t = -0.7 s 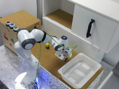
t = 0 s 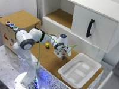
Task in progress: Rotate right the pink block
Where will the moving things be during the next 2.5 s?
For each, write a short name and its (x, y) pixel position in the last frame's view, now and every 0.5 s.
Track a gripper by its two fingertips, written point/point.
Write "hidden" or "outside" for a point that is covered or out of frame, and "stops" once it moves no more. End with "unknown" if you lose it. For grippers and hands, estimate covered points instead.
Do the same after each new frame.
gripper: (66, 55)/(64, 53) (64, 54)/(63, 53) (62, 54)/(61, 52) (62, 55)/(62, 53) (62, 55)/(63, 53) (63, 54)/(64, 53)

